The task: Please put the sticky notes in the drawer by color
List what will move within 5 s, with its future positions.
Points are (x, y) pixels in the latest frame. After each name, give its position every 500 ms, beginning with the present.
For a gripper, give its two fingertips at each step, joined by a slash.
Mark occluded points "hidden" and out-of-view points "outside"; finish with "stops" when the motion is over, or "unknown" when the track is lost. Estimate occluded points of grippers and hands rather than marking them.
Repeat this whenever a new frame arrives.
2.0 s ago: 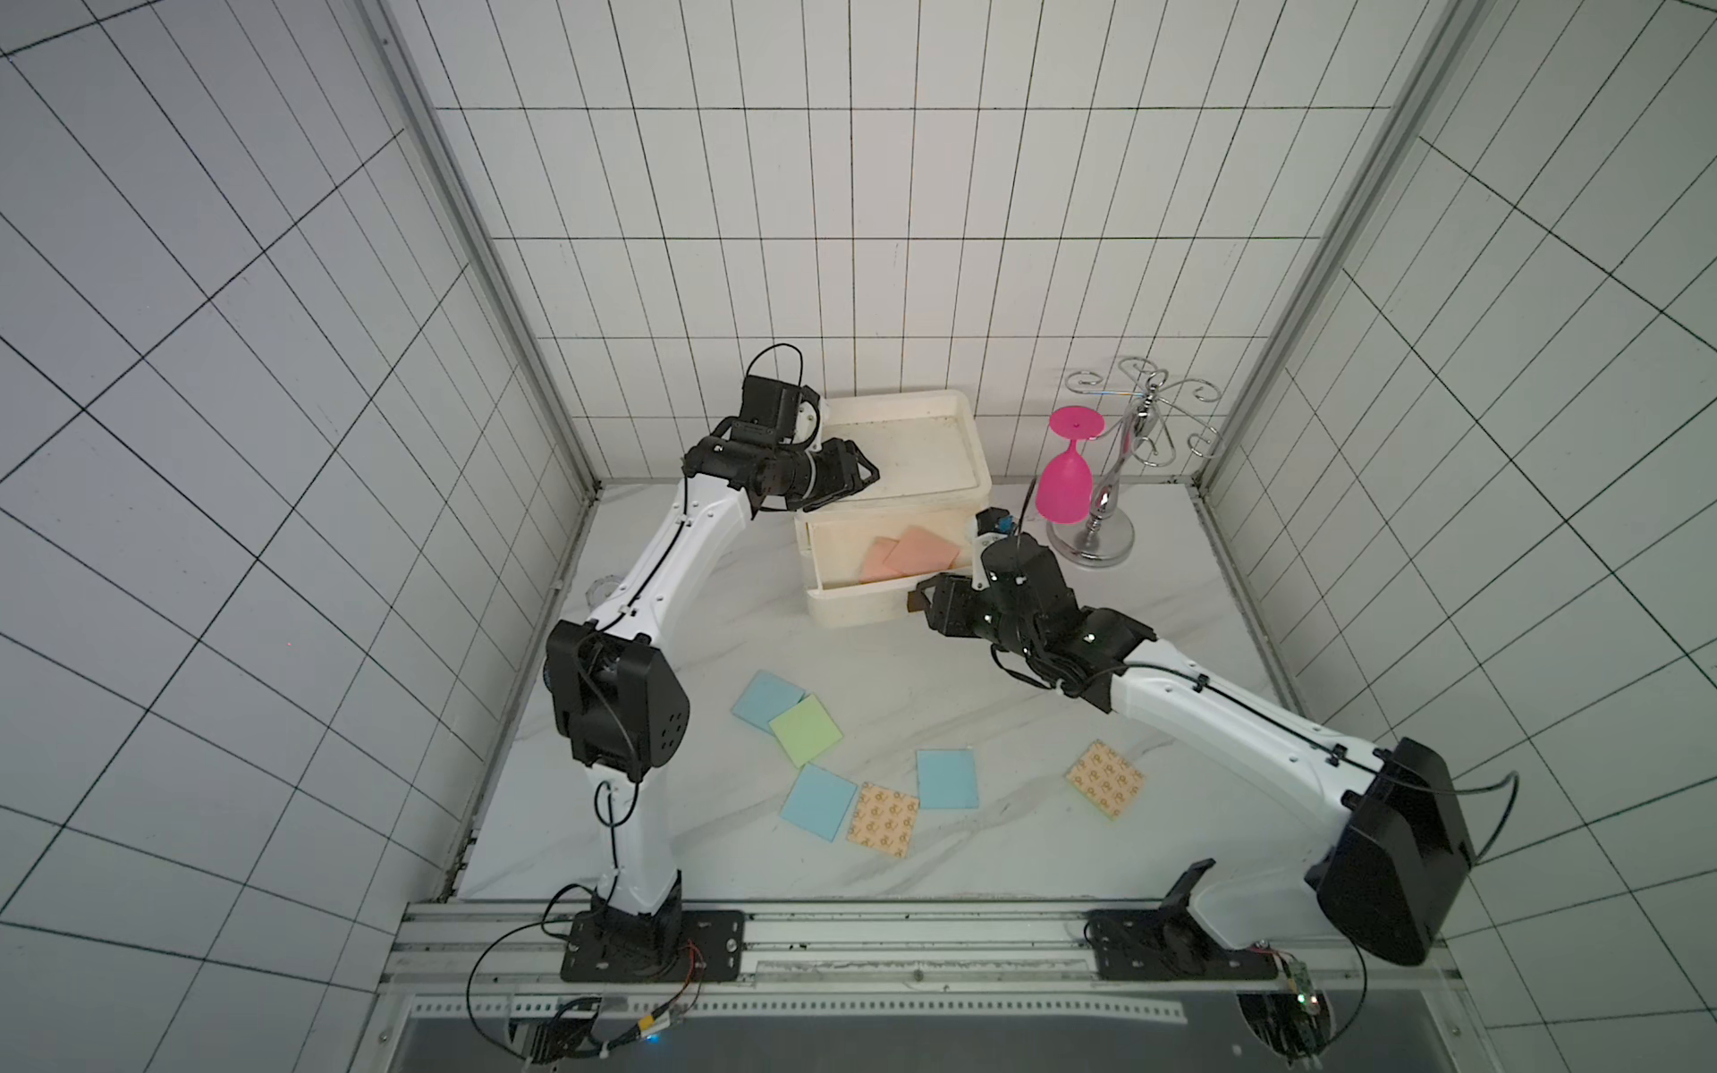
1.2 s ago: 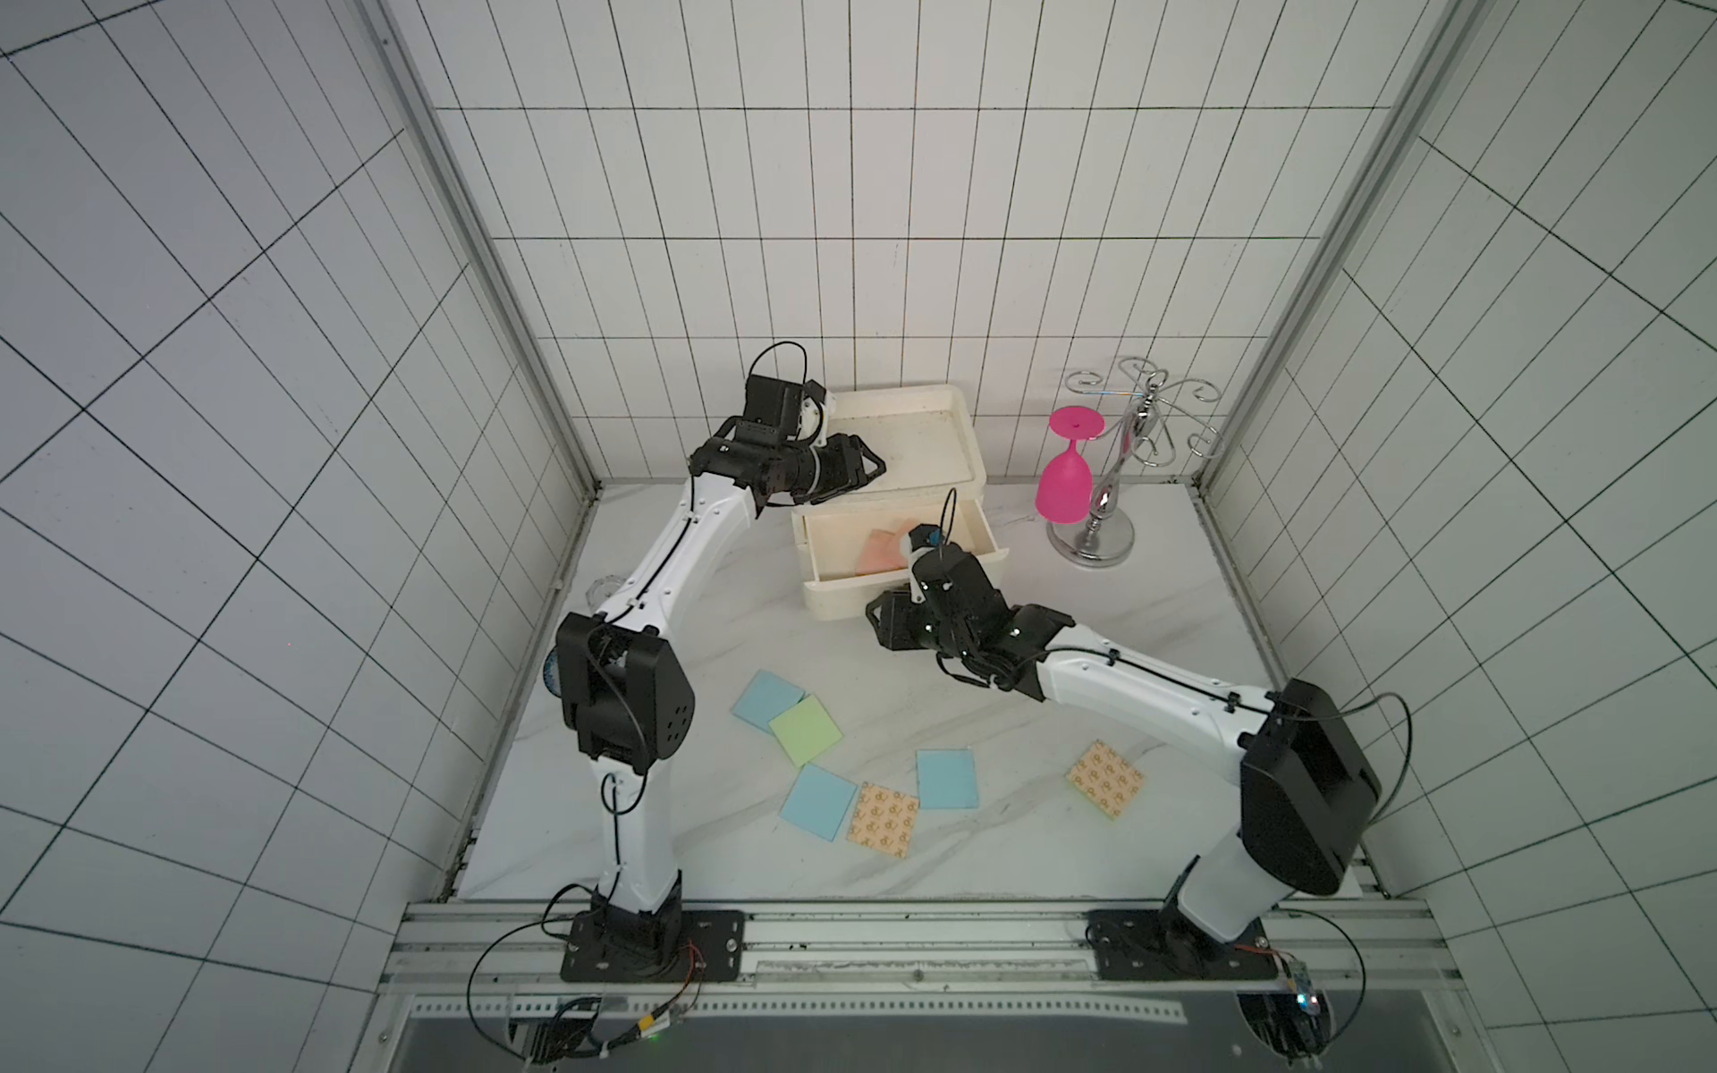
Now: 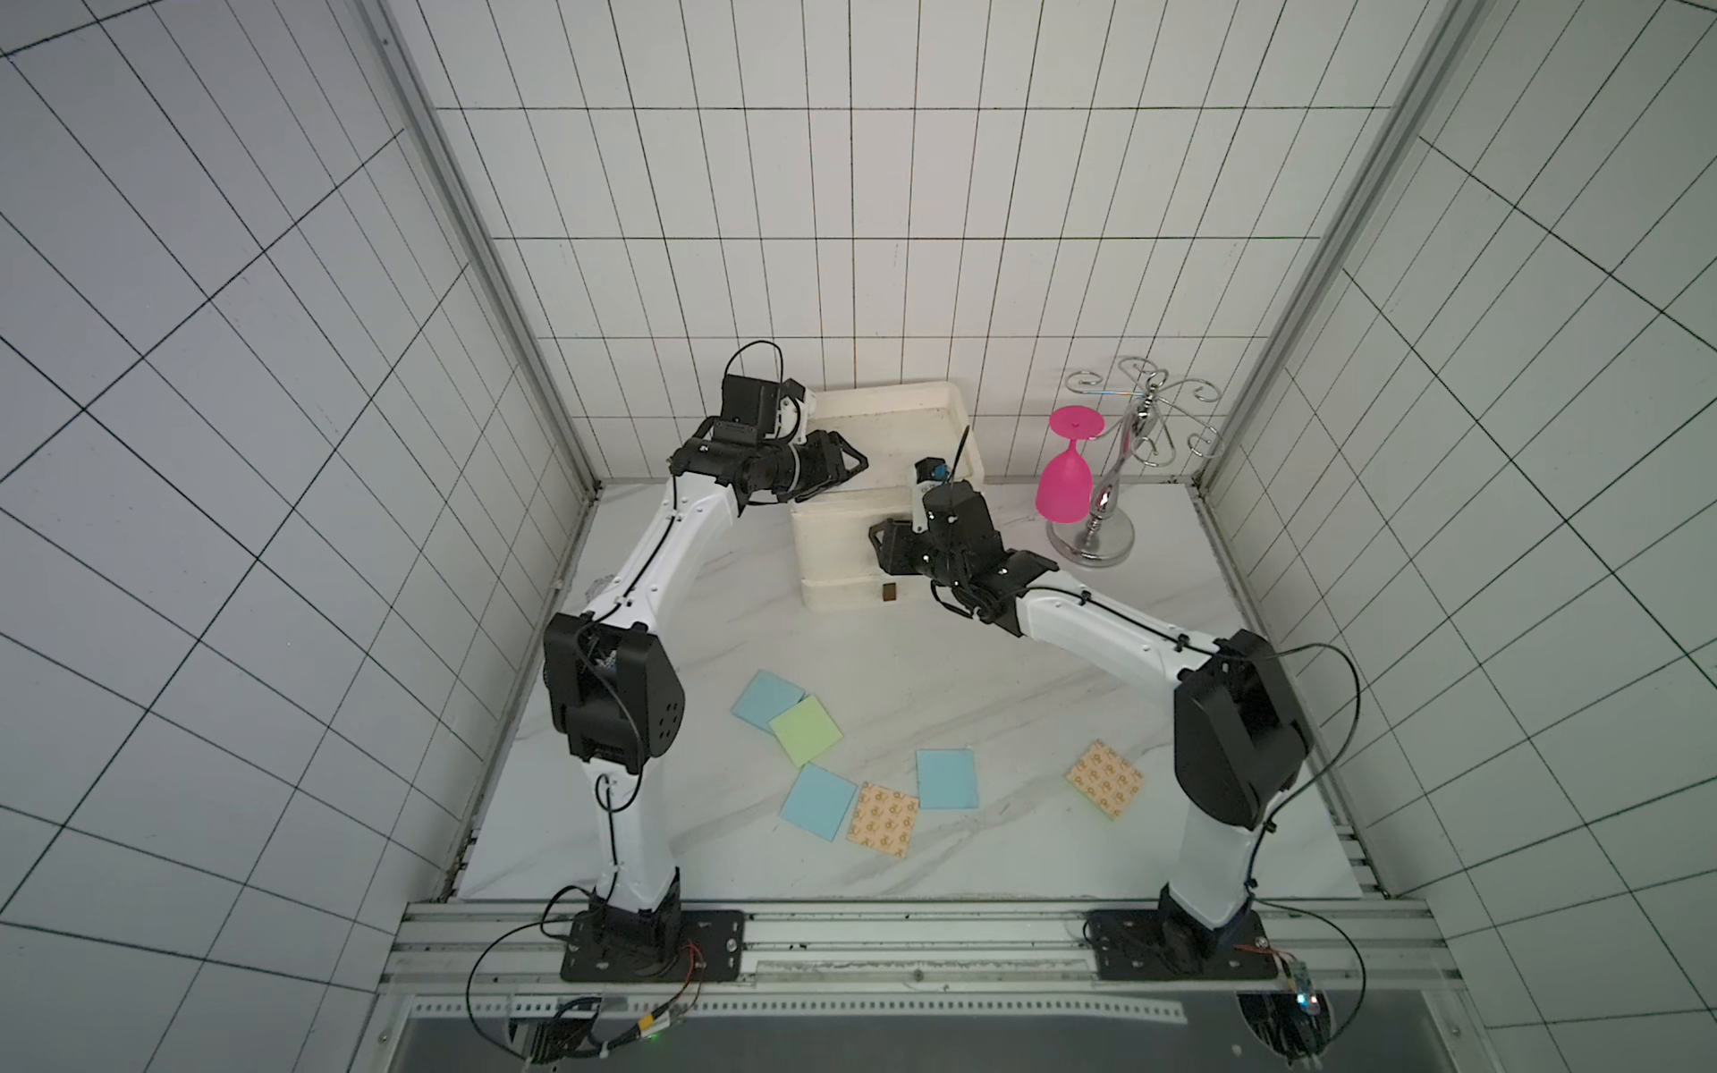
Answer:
cream drawer cabinet: (885, 491) (883, 491) (883, 491) (883, 491) (883, 491) (883, 491) (891, 517) stops
cream drawer with brown handle: (885, 555) (885, 555) (885, 555) (885, 555) (883, 553) (887, 561) (901, 602) (906, 616) stops
robot's left gripper: (841, 477)/(867, 464) (830, 476)/(855, 464) (825, 434)/(852, 420) (835, 454)/(861, 442) (839, 454)/(864, 442) (839, 454)/(865, 443) (842, 463)/(868, 450) (851, 470)/(877, 458) (831, 486)/(861, 474) (849, 581)/(880, 574) (892, 600)/(924, 599)
robot's right gripper: (874, 528)/(897, 529) (871, 524)/(904, 524) (876, 553)/(910, 548) (879, 569)/(910, 566) (878, 557)/(900, 556) (892, 573)/(895, 573) (906, 638)/(909, 638) (904, 652)/(929, 648) (1036, 658)/(1090, 675) (1087, 757)/(1148, 789) (1087, 760)/(1148, 806)

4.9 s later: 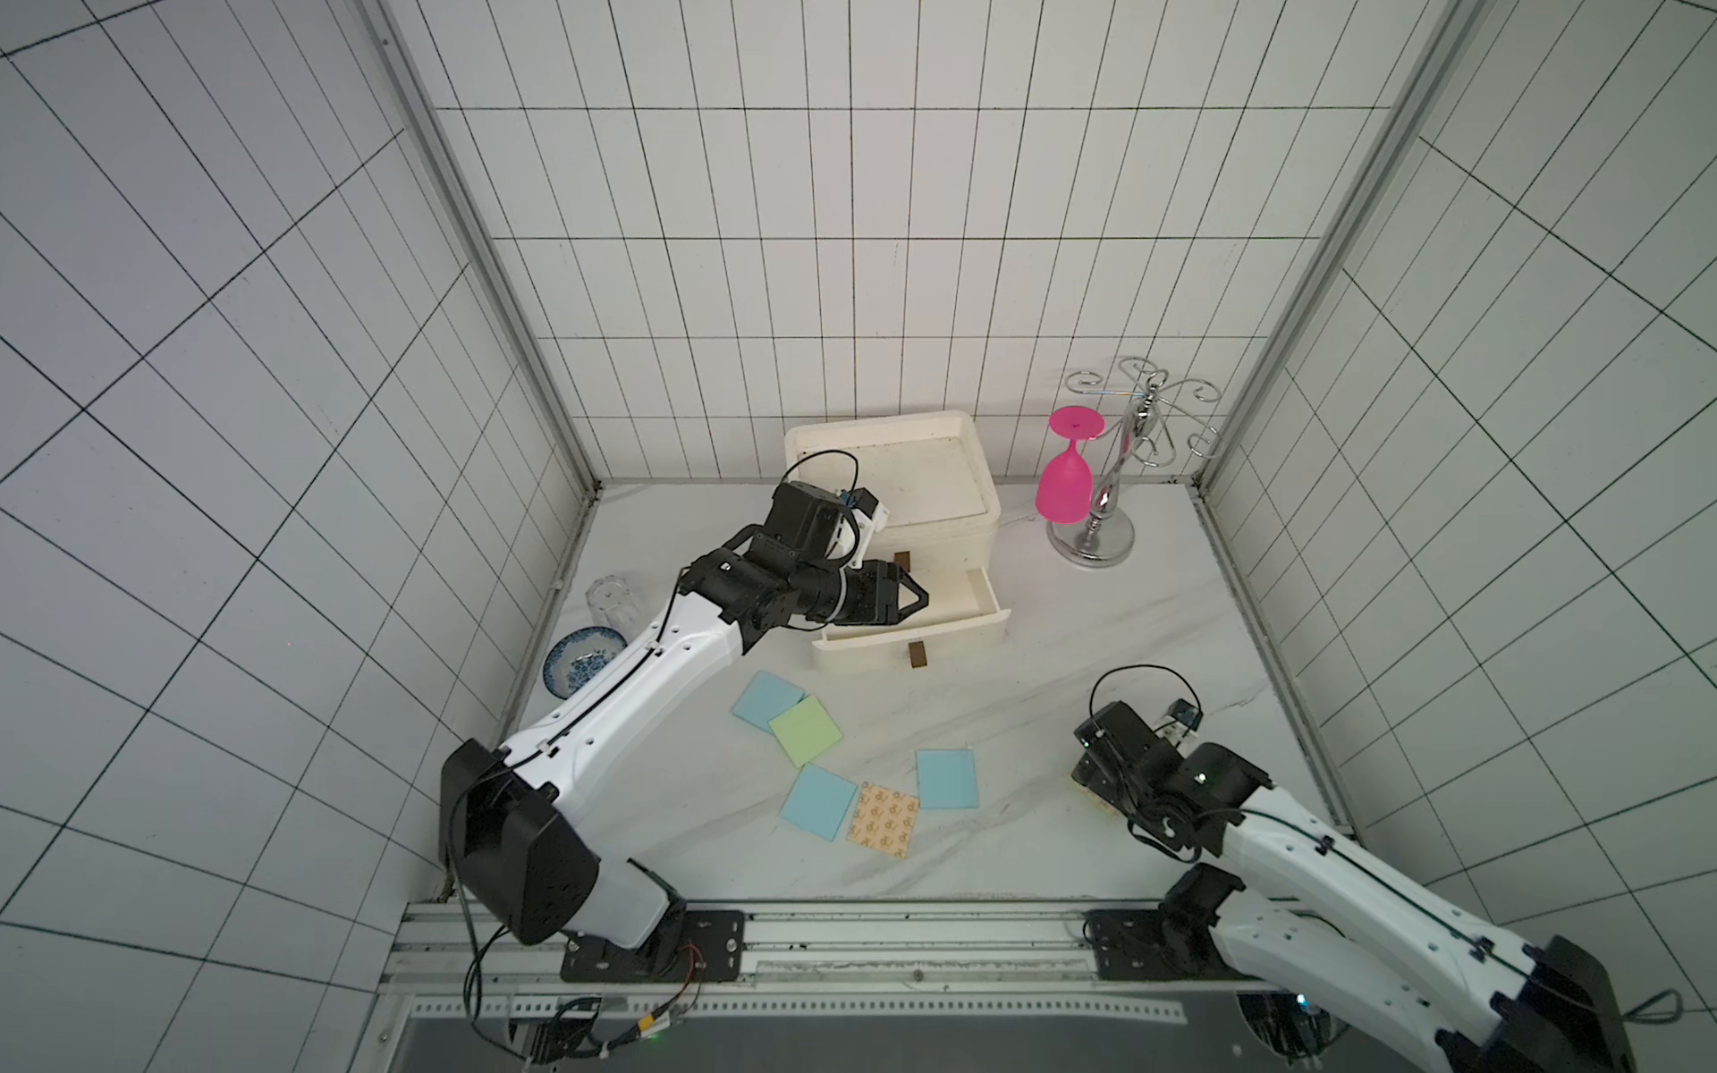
orange patterned sticky note pad: (1105, 778) hidden hidden (1081, 716) (1043, 691) (1030, 684) (1011, 671) (971, 630) (964, 614) stops
robot's left gripper: (894, 601)/(926, 600) (892, 604)/(924, 602) (890, 611)/(922, 609) (911, 617)/(940, 611) (964, 653)/(988, 639) (989, 666)/(1013, 652) (1011, 667)/(1016, 665) (946, 609)/(950, 606) (939, 607)/(941, 605) stops
robot's right gripper: (1094, 763)/(1156, 807) (1072, 771)/(1137, 812) (1069, 754)/(1121, 781) (1067, 717)/(1117, 732) (1028, 697)/(1070, 700) (1016, 687)/(1054, 688) (1010, 685)/(1050, 686) (1027, 670)/(1073, 680) (1005, 596)/(1009, 622) (992, 595)/(984, 616) (985, 620)/(985, 621)

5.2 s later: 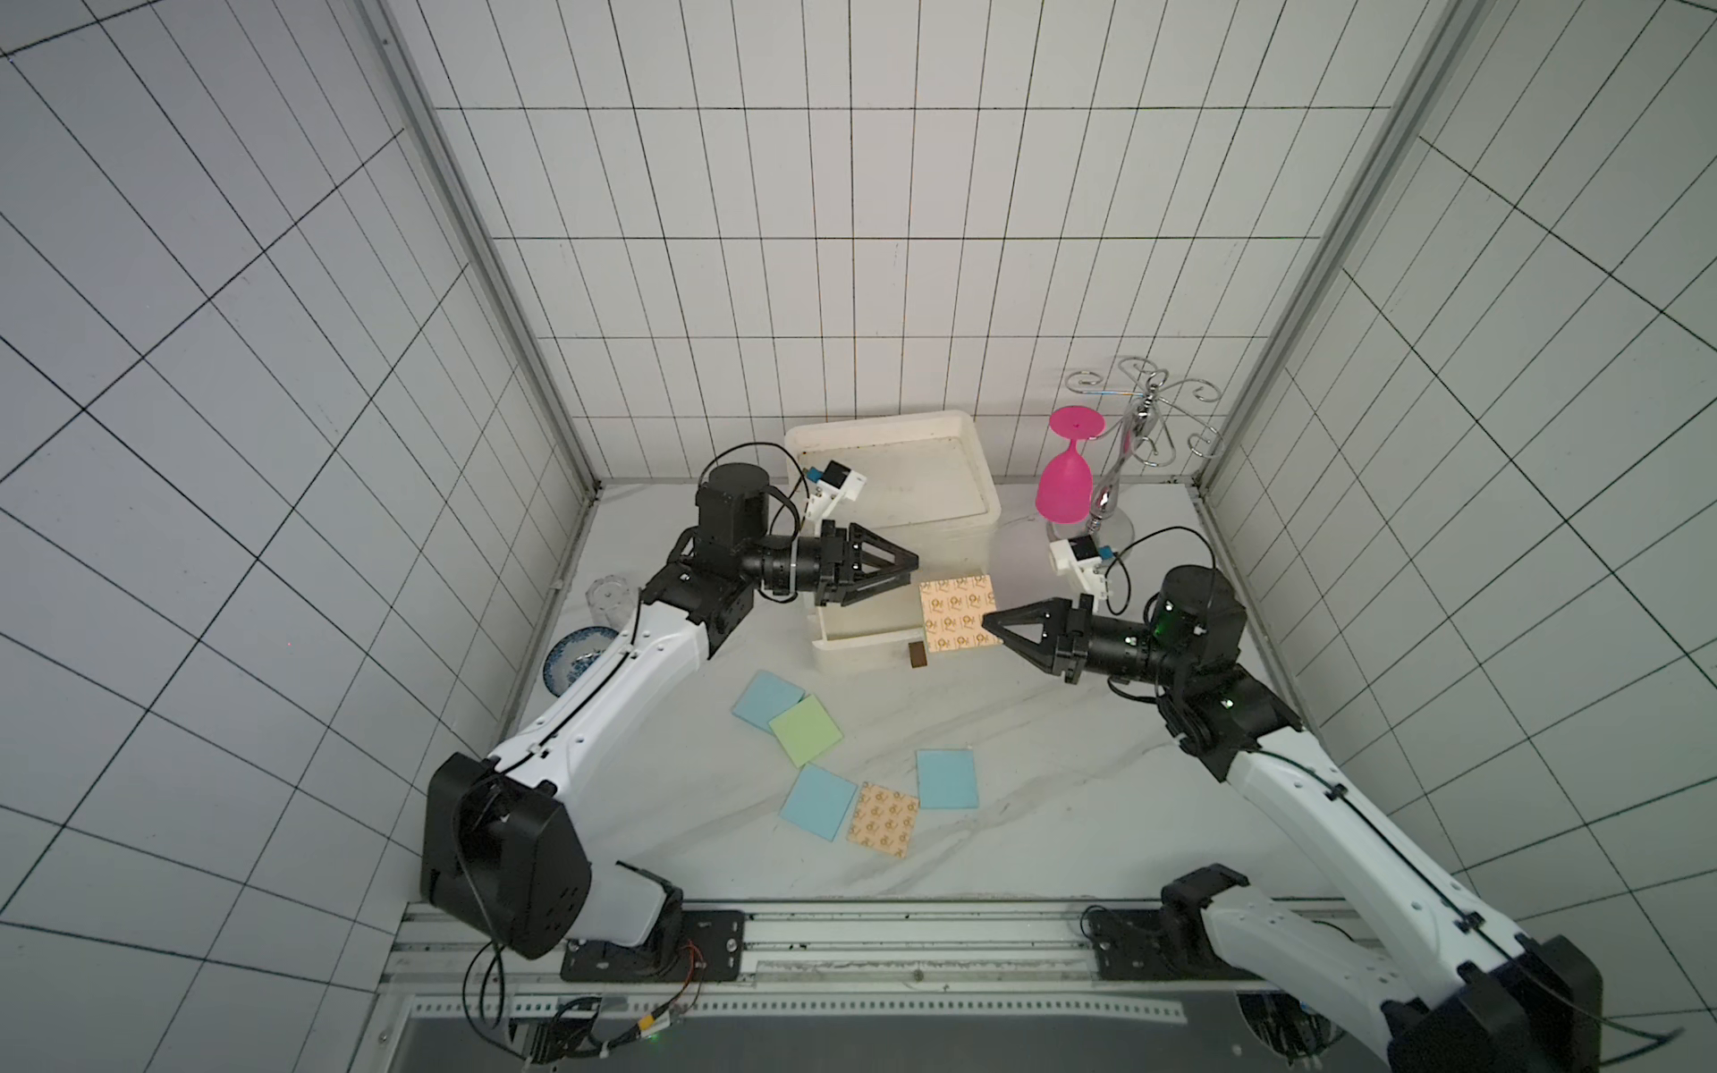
orange patterned sticky note pad: (958, 614) (945, 609) (926, 604) stops
robot's left gripper: (908, 574)/(916, 562) (823, 516)/(847, 506) (830, 555)/(857, 549) (821, 576)/(848, 571) (791, 674)/(818, 664) (785, 670)/(811, 658) stops
robot's right gripper: (985, 622)/(985, 624) (960, 623)/(963, 626) (934, 606)/(937, 610) (950, 584)/(970, 604) (881, 749)/(917, 740) (866, 831)/(903, 793) (872, 846)/(903, 797) (878, 843)/(904, 792) (884, 830)/(915, 767) (879, 843)/(907, 777) (879, 830)/(899, 787)

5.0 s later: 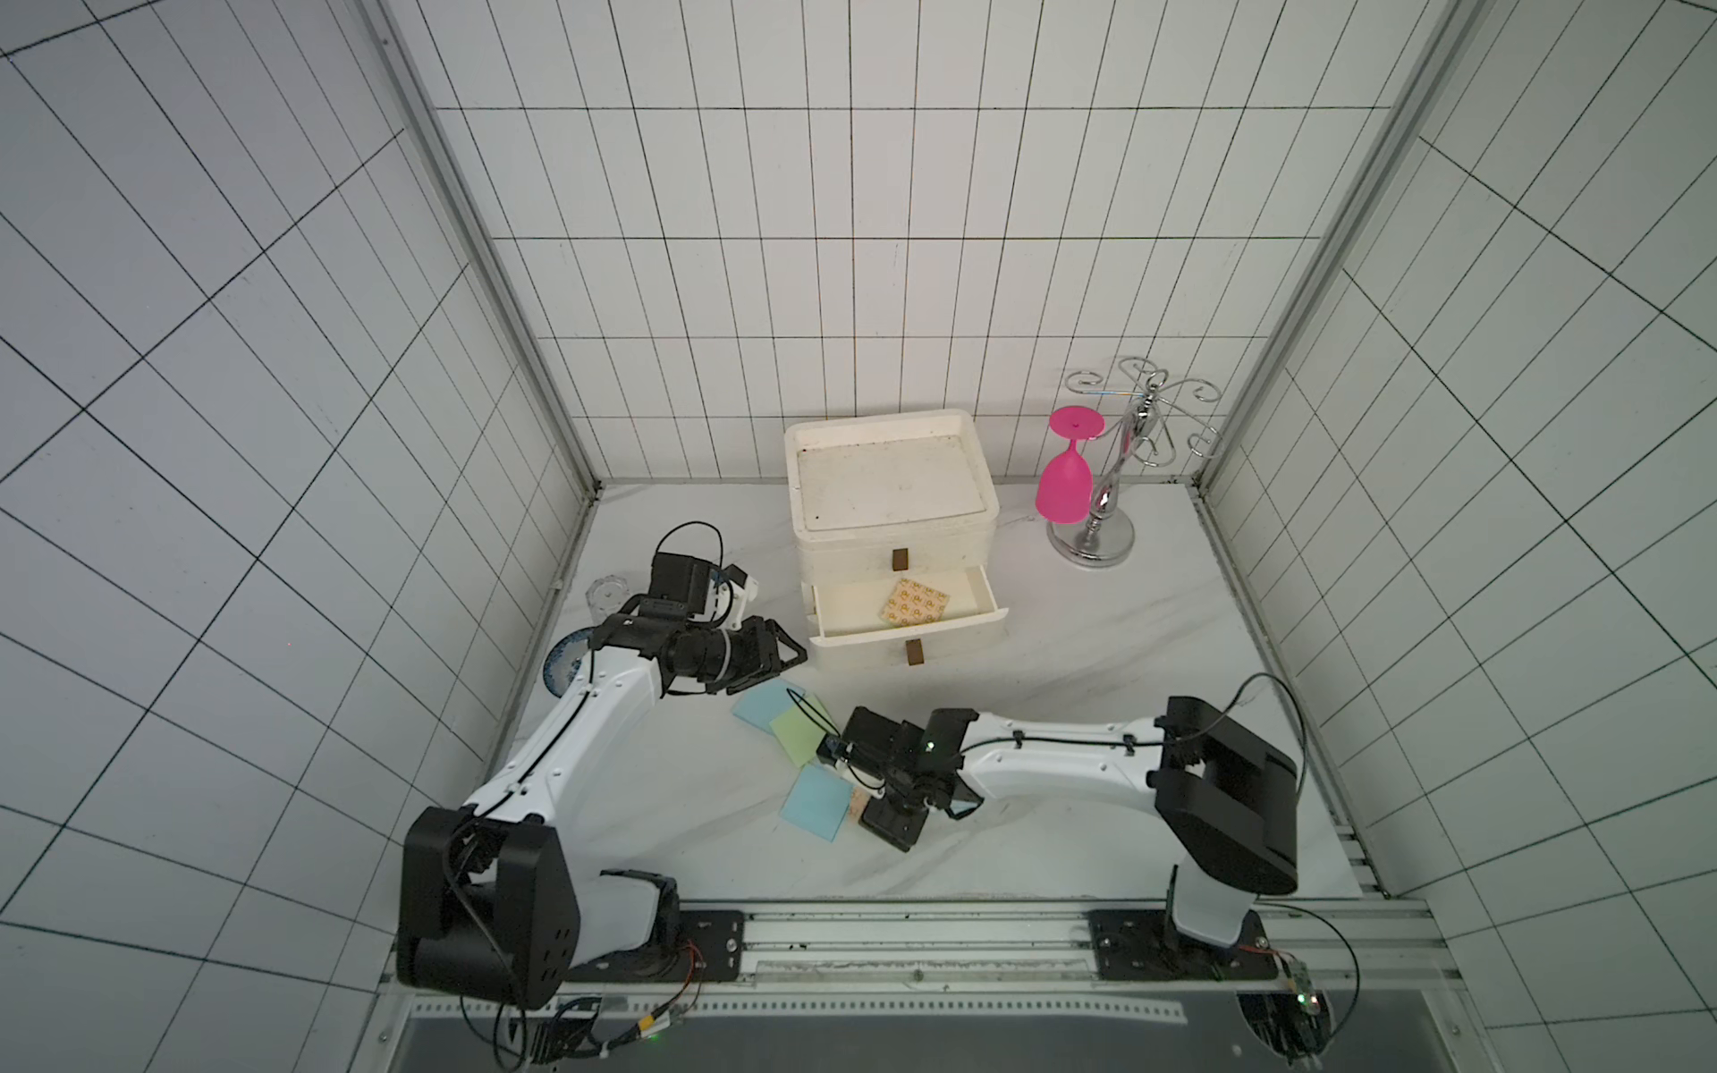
orange patterned sticky note pad: (880, 802) (893, 724) (926, 678) (928, 673) (922, 657) (901, 630) (909, 632) (917, 633) (931, 627) (945, 609) (929, 596)
robot's left gripper: (780, 668)/(805, 656) (806, 665)/(824, 649) (876, 674)/(886, 665) (904, 679)/(914, 671) (906, 663)/(907, 661) (873, 628)/(874, 627) (886, 636)/(886, 636) (885, 628)/(886, 627) (824, 589)/(840, 568) (793, 620)/(822, 605) (786, 651)/(818, 637)
robot's right gripper: (879, 830)/(899, 787) (893, 757)/(922, 720) (913, 713)/(946, 683) (914, 708)/(945, 678) (915, 704)/(959, 668) (973, 636)/(990, 647) (952, 608)/(945, 624) (941, 637)/(940, 640) (962, 633)/(963, 634) (960, 624)/(960, 626) (936, 597)/(938, 601)

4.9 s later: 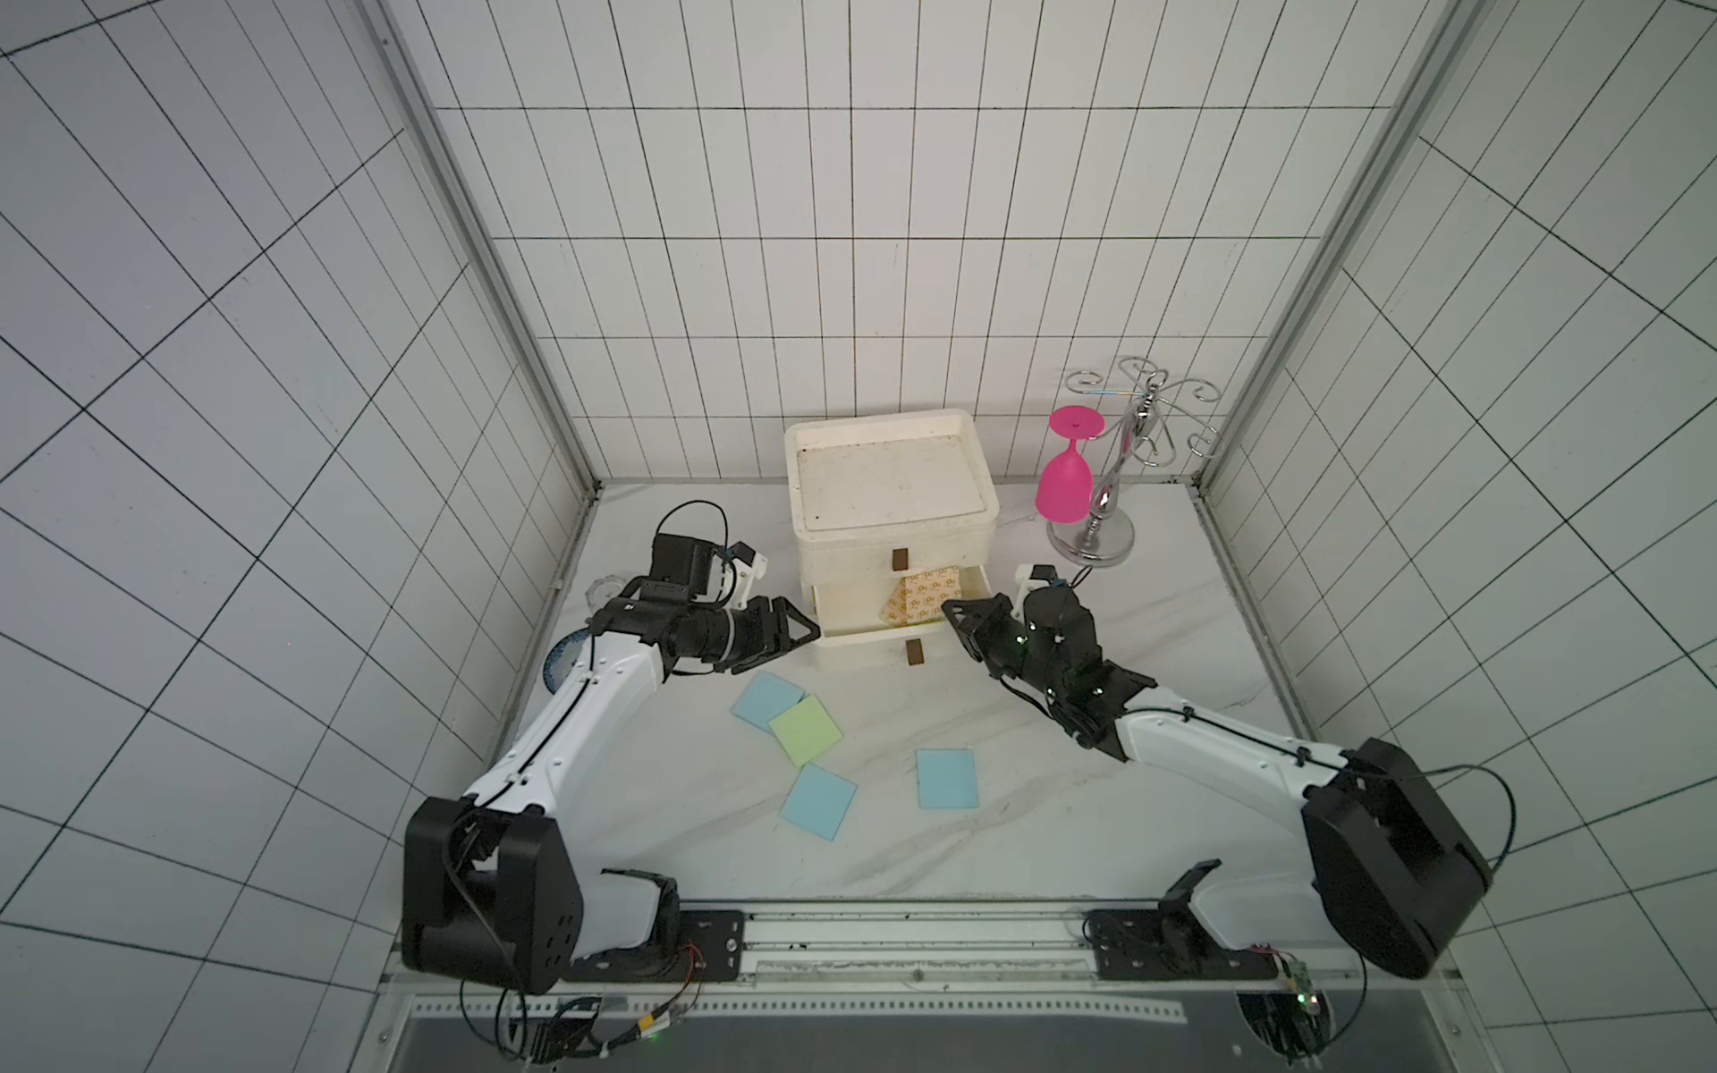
robot's left gripper: (787, 647)/(818, 633) (784, 650)/(816, 636) (759, 667)/(797, 652) (763, 708)/(810, 695) (718, 707)/(758, 676) (685, 697)/(722, 663) (689, 699)/(725, 664) (692, 698)/(727, 664) stops
robot's right gripper: (944, 605)/(945, 608) (928, 590)/(936, 604) (988, 568)/(1008, 588) (956, 659)/(989, 658) (832, 802)/(887, 761) (791, 761)/(846, 725) (779, 757)/(833, 720) (779, 749)/(833, 709) (790, 743)/(843, 706) stops

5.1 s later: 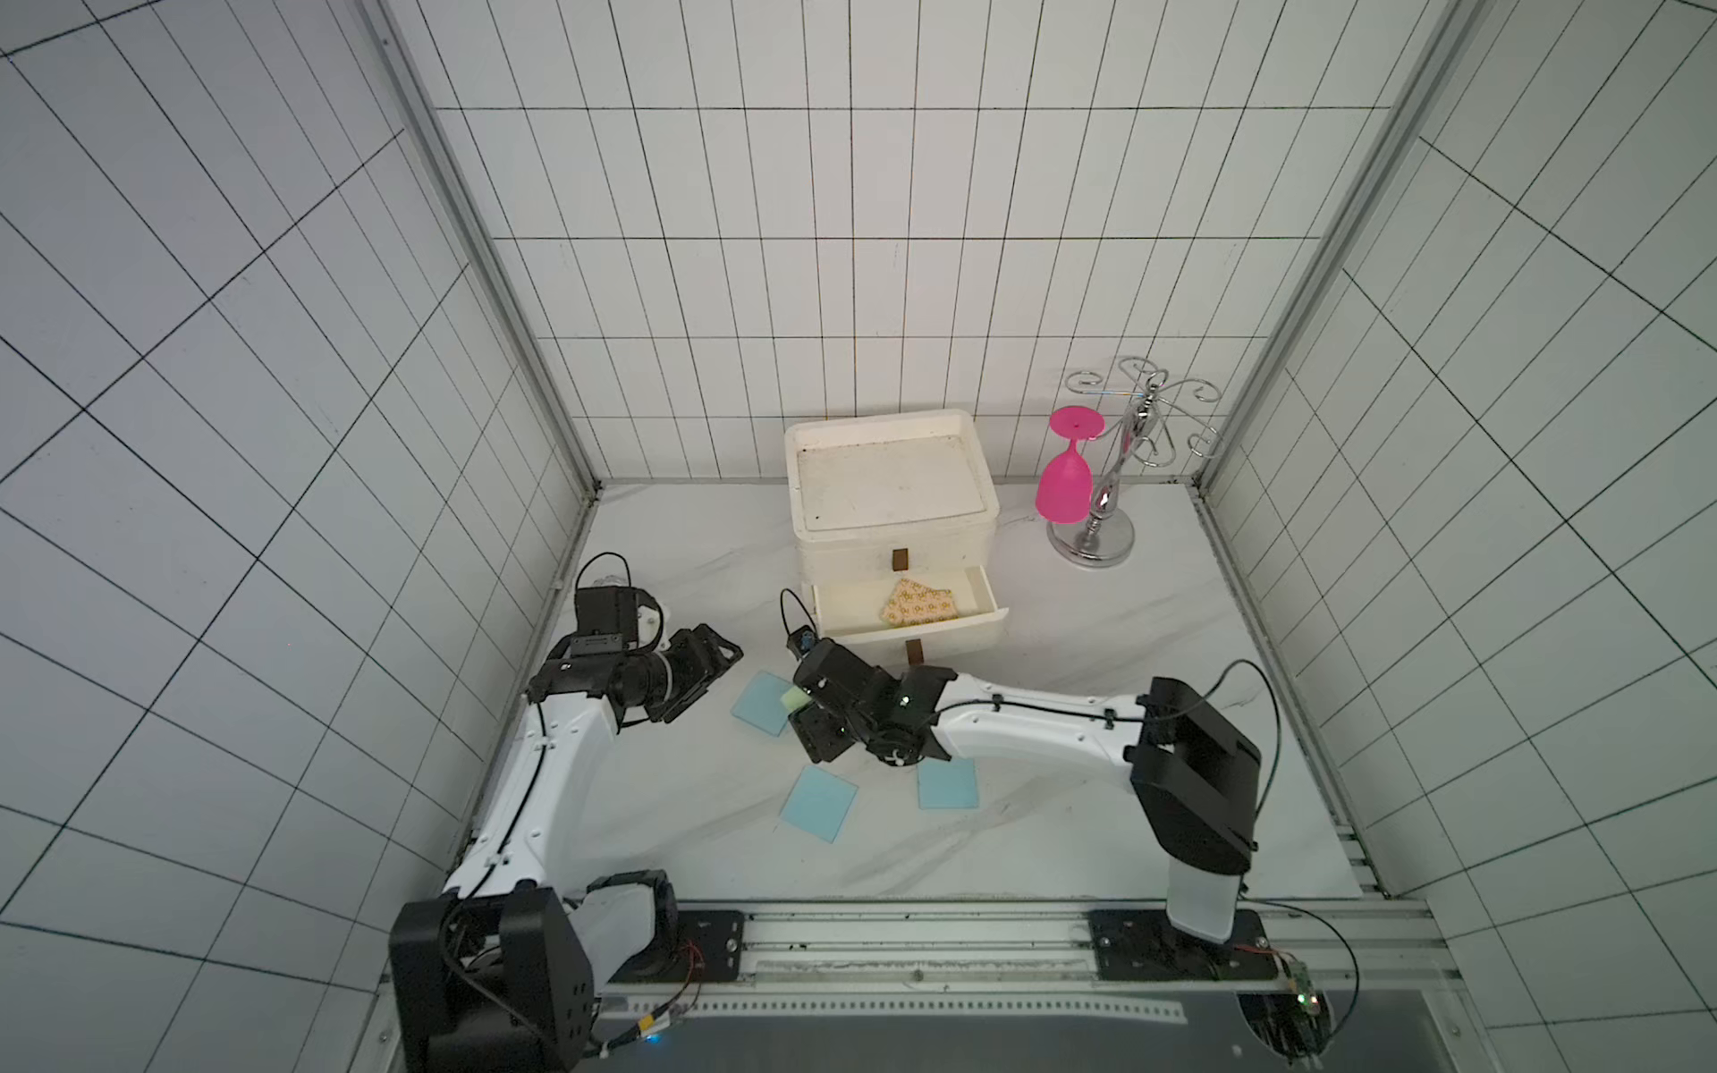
green sticky note pad: (805, 703) (848, 683) (896, 673) (911, 668) (900, 652) (885, 631) (898, 621) (902, 614) (905, 613) (912, 609) (923, 609)
robot's left gripper: (706, 685)/(740, 653) (762, 649)/(779, 623) (868, 663)/(882, 651) (892, 663)/(901, 656) (894, 652)/(895, 651) (865, 608)/(866, 608) (871, 596)/(872, 595) (873, 589)/(874, 589) (873, 589)/(874, 588) (874, 589)/(874, 588) (841, 588)/(844, 582)
robot's right gripper: (796, 727)/(836, 699) (837, 717)/(877, 687) (882, 704)/(922, 676) (895, 693)/(935, 668) (898, 688)/(949, 660) (964, 652)/(996, 649) (932, 623)/(930, 638) (934, 618)/(926, 631) (939, 617)/(935, 625) (947, 618)/(947, 620) (963, 618)/(962, 619)

